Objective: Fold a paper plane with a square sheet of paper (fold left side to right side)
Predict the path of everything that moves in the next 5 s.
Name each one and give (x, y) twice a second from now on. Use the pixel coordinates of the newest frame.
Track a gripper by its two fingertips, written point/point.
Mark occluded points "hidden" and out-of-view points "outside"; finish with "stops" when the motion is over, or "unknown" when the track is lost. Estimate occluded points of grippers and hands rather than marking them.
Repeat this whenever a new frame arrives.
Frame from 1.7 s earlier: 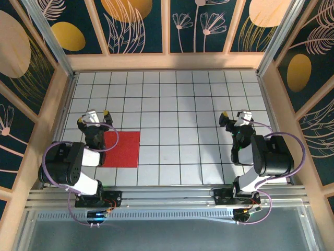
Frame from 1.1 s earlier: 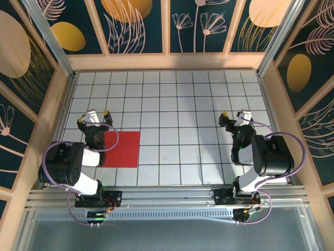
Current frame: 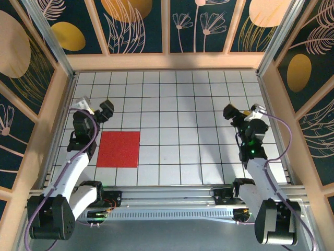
red square paper: (118, 150) (122, 148) (125, 147) (142, 142) (159, 139) (166, 138) stops
robot's left gripper: (92, 109)/(107, 101) (122, 142)/(132, 133) (130, 144)/(140, 134) (149, 139)/(159, 129) (167, 135)/(177, 125) (173, 132)/(183, 121) (163, 125)/(172, 114) (151, 140)/(160, 133) (151, 143)/(159, 138) stops
robot's right gripper: (230, 105)/(244, 111) (215, 124)/(225, 133) (214, 126)/(224, 136) (215, 124)/(226, 135) (215, 125)/(226, 135) (214, 125)/(226, 135) (197, 123)/(210, 128) (176, 124)/(192, 125) (169, 124)/(186, 123) (166, 127)/(182, 125) (164, 132)/(174, 130)

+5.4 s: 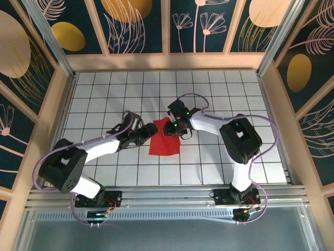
red square paper: (165, 136) (189, 119) (190, 113) (185, 112) (183, 113) (180, 121) (174, 134) (172, 140) (171, 140) (174, 141) (176, 140)
robot's left gripper: (149, 137)/(157, 130) (135, 123)/(143, 115) (151, 107)/(155, 105) (168, 105)/(170, 107) (168, 107)/(168, 107) (164, 121)/(164, 121) (156, 136)/(156, 136) (155, 135)/(155, 135) (156, 135)/(156, 135) (161, 133)/(166, 130) (168, 133)/(174, 131)
robot's right gripper: (166, 133)/(172, 133) (183, 114)/(186, 115) (188, 106)/(189, 107) (179, 108)/(179, 108) (181, 109)/(183, 109) (188, 111)/(197, 114) (187, 130)/(191, 133) (183, 134)/(183, 135) (183, 138)/(184, 139) stops

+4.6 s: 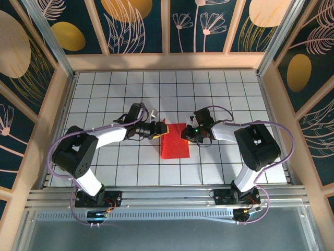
red square paper: (174, 141) (177, 140) (178, 140) stops
robot's left gripper: (162, 134)/(168, 131) (169, 134)/(173, 132) (172, 132)/(172, 132) (172, 133)/(173, 133) (171, 131)/(172, 130) (165, 131)/(171, 129) (169, 135)/(176, 133) (170, 135)/(176, 134) stops
robot's right gripper: (182, 138)/(184, 139) (181, 137)/(184, 139) (179, 130)/(186, 134) (175, 136)/(179, 138) (177, 136)/(177, 136) (184, 140)/(184, 140) (184, 140)/(184, 140) (185, 139)/(188, 141) (197, 129)/(204, 133) (198, 132)/(205, 136) (198, 133)/(205, 137)

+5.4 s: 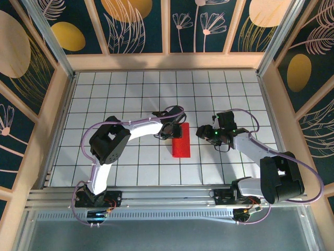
robot's left gripper: (170, 136)/(178, 135) (170, 136)/(178, 136) (170, 136)/(178, 136) (170, 136)/(178, 136) (170, 136)/(179, 136) (170, 136)/(179, 136) (170, 136)/(179, 136) (170, 136)/(179, 136) (170, 136)/(179, 136) (170, 136)/(179, 135) (166, 130)/(177, 128)
robot's right gripper: (197, 134)/(205, 138) (197, 134)/(204, 138) (197, 135)/(204, 139) (196, 135)/(203, 139) (195, 135)/(202, 139) (192, 138)/(197, 141) (187, 142)/(190, 144) (186, 142)/(188, 143) stops

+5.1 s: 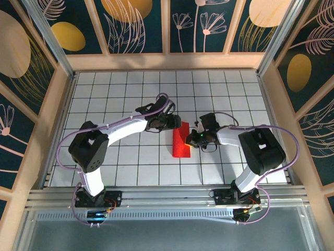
robot's left gripper: (169, 126)/(178, 124) (179, 128)/(180, 127) (180, 136)/(180, 136) (176, 139)/(176, 139) (172, 141)/(172, 141) (170, 141)/(170, 141) (168, 138)/(168, 138) (178, 138)/(178, 138) (177, 140)/(177, 140) stops

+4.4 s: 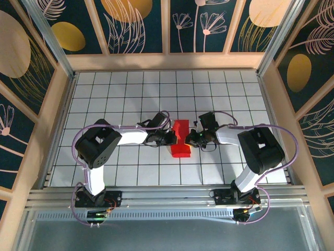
robot's right gripper: (185, 144)/(186, 144) (186, 143)/(186, 143) (185, 136)/(185, 136) (180, 139)/(180, 139) stops

